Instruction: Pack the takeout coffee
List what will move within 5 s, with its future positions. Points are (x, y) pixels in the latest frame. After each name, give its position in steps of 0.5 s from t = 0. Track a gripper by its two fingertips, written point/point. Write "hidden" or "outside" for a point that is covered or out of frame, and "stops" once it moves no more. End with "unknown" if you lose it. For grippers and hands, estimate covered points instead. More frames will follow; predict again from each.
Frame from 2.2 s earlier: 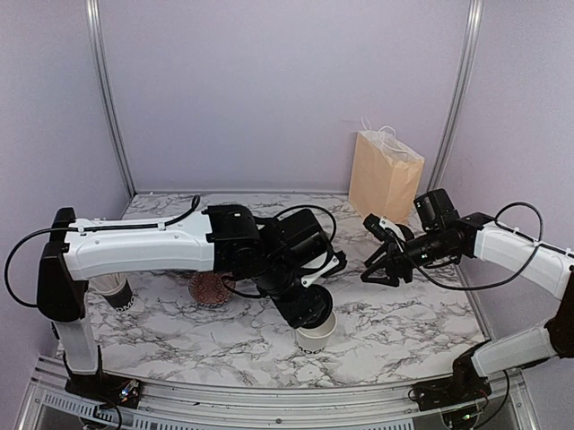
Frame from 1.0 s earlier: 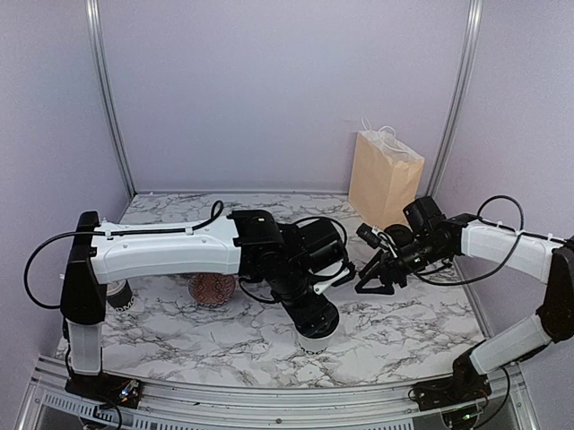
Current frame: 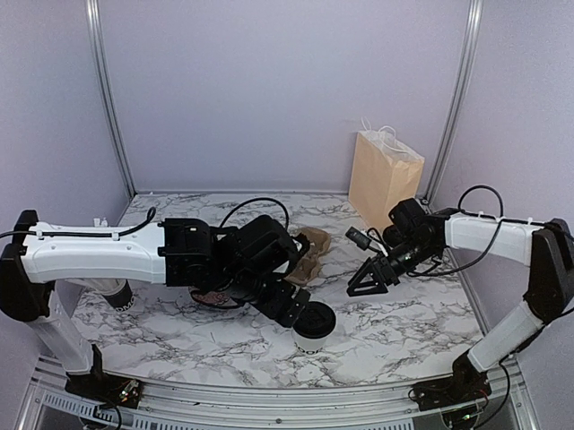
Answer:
robot's left gripper: (270, 287)/(306, 309) (274, 303)/(306, 308) (280, 316)/(304, 317) (285, 320)/(305, 319) (286, 314)/(308, 315) (267, 304)/(294, 306) (279, 310)/(295, 307) (276, 316)/(290, 313) (281, 318)/(294, 315) (285, 320)/(296, 317) (289, 321)/(299, 317)
robot's right gripper: (349, 293)/(350, 286) (338, 312)/(337, 307) (336, 317)/(336, 312) (333, 321)/(336, 321) (334, 317)/(335, 315) (338, 294)/(339, 292) (330, 297)/(331, 297) (328, 299)/(329, 299) (329, 302)/(330, 302) (329, 306)/(332, 307) (333, 306)/(337, 307)

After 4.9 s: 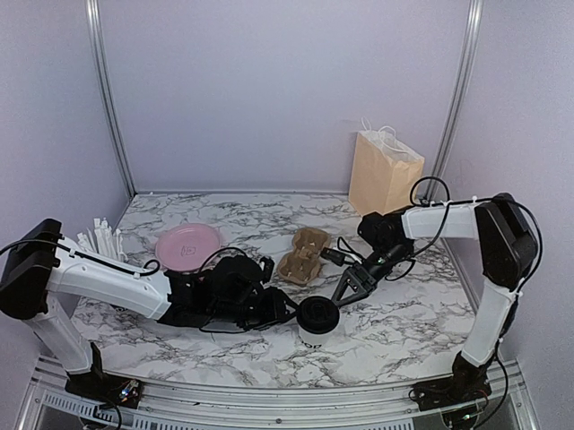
black coffee lid: (318, 314) (326, 316) (339, 319) (334, 317) (334, 317) (337, 318) stops
white paper coffee cup: (316, 326) (325, 327) (335, 329) (332, 328) (332, 328) (334, 329) stops
robot's left gripper: (288, 321)/(298, 317) (294, 319)/(308, 317) (283, 318)/(304, 317) (286, 318)/(306, 315) (289, 307)/(306, 303) (297, 314)/(314, 311) (300, 318)/(317, 315) (306, 318)/(316, 315) (305, 304)/(321, 302) (261, 256)/(300, 254) (255, 260)/(294, 259)
robot's right gripper: (332, 306)/(336, 307) (336, 299)/(339, 296) (343, 285)/(345, 280) (349, 293)/(351, 289) (354, 301)/(355, 295) (355, 315)/(352, 306) (352, 315)/(350, 307) (347, 313)/(347, 309) (350, 291)/(349, 280) (350, 310)/(340, 280) (344, 327)/(331, 296)

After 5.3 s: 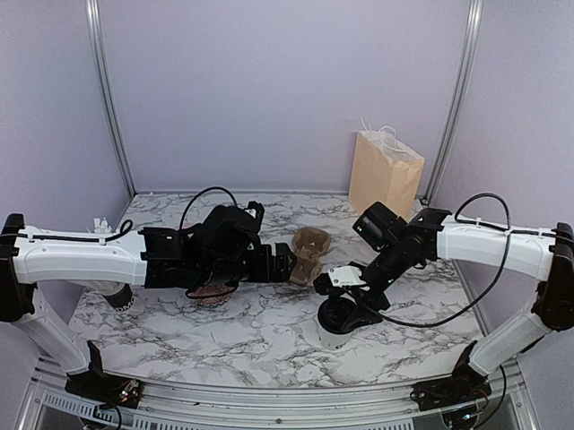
black coffee lid: (338, 315) (349, 306) (389, 284) (423, 267) (427, 268) (430, 268) stops
white paper coffee cup: (336, 326) (347, 318) (386, 295) (419, 279) (422, 279) (426, 279) stops
robot's left gripper: (257, 262)/(295, 261) (258, 263)/(296, 262) (261, 263)/(298, 264) (264, 265)/(301, 267) (265, 266)/(303, 269) (269, 270)/(305, 274) (275, 276)/(310, 280) (281, 284)/(316, 288) (263, 269)/(301, 272) (257, 250)/(291, 254) (256, 266)/(288, 272)
robot's right gripper: (343, 330)/(331, 299) (341, 327)/(332, 300) (391, 284)/(393, 260) (425, 271)/(434, 255) (428, 242)/(440, 223) (389, 167)/(404, 154) (374, 158)/(387, 150) (377, 151)/(377, 151) (383, 131)/(389, 126) (388, 143)/(401, 135) (388, 154)/(405, 144)

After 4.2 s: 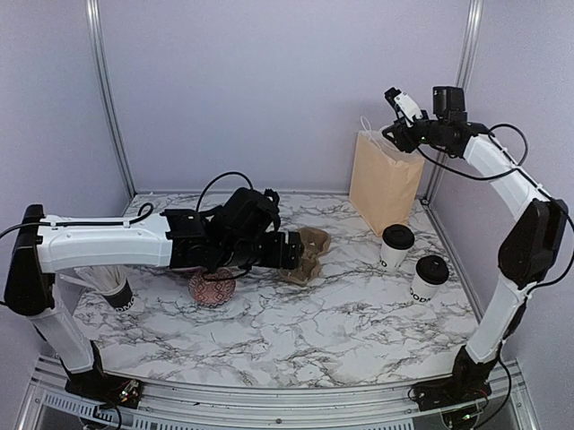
brown paper bag: (384, 181) (384, 181) (384, 181) (384, 181) (382, 183) (383, 171) (372, 159) (368, 147) (367, 153) (366, 165) (365, 177)
cardboard cup carrier: (304, 255) (304, 255) (304, 255) (304, 255) (304, 255) (304, 255) (304, 255) (303, 256) (292, 278) (278, 306) (264, 334)
robot's left gripper: (263, 248)/(302, 251) (257, 254)/(290, 259) (257, 266)/(289, 272) (260, 271)/(291, 276) (262, 272)/(293, 278) (253, 264)/(283, 268) (272, 256)/(295, 259) (275, 262)/(288, 263) (254, 290)/(267, 293) (246, 340)/(259, 346) (223, 327)/(242, 339)
robot's right gripper: (383, 134)/(395, 126) (389, 145)/(403, 137) (389, 157)/(406, 147) (393, 151)/(410, 143) (397, 154)/(403, 151) (394, 140)/(394, 140) (390, 127)/(390, 127) (399, 110)/(399, 110) (405, 107)/(405, 107) (402, 117)/(402, 117) (399, 138)/(399, 137)

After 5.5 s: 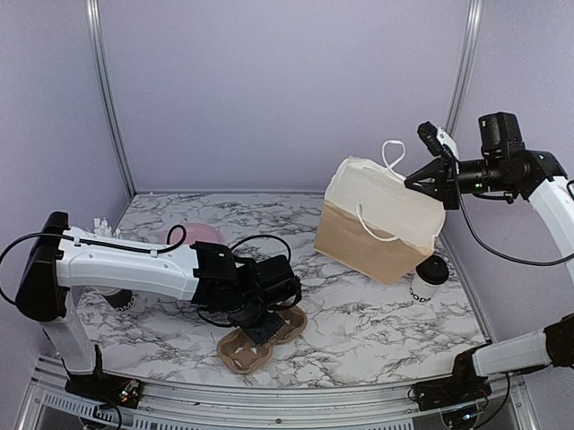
brown paper bag: (379, 220) (376, 235) (376, 236) (374, 239) (357, 248) (339, 284) (338, 297) (332, 303) (329, 305) (326, 308) (316, 314)
cardboard cup carrier: (263, 336) (263, 336) (263, 336) (264, 336) (249, 294) (225, 185) (311, 203) (350, 231) (339, 257) (327, 265) (319, 280)
robot's left gripper: (257, 318)/(273, 333) (253, 324)/(267, 336) (255, 330)/(265, 339) (258, 333)/(264, 338) (246, 295)/(253, 299) (210, 182)/(217, 184) (300, 199)/(305, 208) (344, 225)/(347, 235) (328, 258)/(331, 267) (321, 262)/(324, 271) (311, 276)/(316, 285)
robot's right gripper: (405, 183)/(405, 183) (402, 194)/(402, 194) (401, 194)/(401, 194) (400, 198)/(400, 198) (384, 213)/(384, 213) (359, 234)/(359, 233) (346, 246)/(346, 246) (345, 250)/(345, 250) (345, 253)/(345, 253) (343, 248)/(340, 242) (371, 216)/(366, 203)

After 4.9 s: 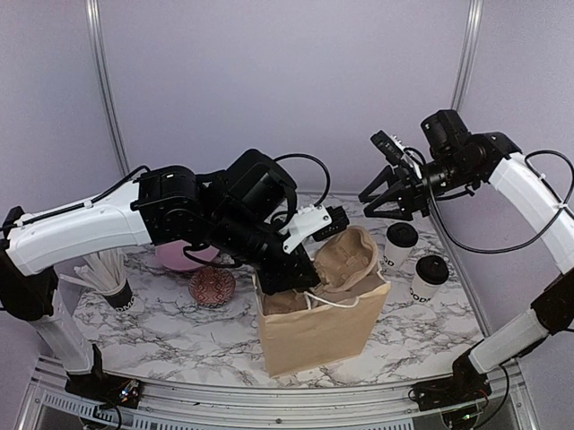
brown paper bag: (319, 314) (312, 313) (309, 311) (304, 316) (300, 319) (300, 310) (287, 289) (290, 276) (268, 279) (260, 281) (267, 272)
cardboard cup carrier: (321, 277) (313, 287) (305, 298) hidden hidden hidden (279, 309) hidden hidden hidden hidden
robot's left gripper: (313, 275)/(317, 284) (305, 283)/(311, 291) (296, 301)/(301, 307) (294, 317)/(299, 324) (292, 332)/(299, 342) (299, 290)/(317, 309) (299, 257)/(320, 277) (297, 241)/(318, 263) (300, 213)/(321, 220) (305, 227)/(325, 227) (276, 186)/(294, 175)
robot's right gripper: (365, 213)/(360, 200) (375, 230)/(371, 217) (375, 237)/(372, 224) (374, 249)/(370, 237) (375, 257)/(372, 245) (375, 258)/(372, 245) (375, 256)/(371, 243) (374, 248)/(369, 236) (367, 251)/(362, 238) (366, 257)/(354, 233) (360, 252)/(348, 229)

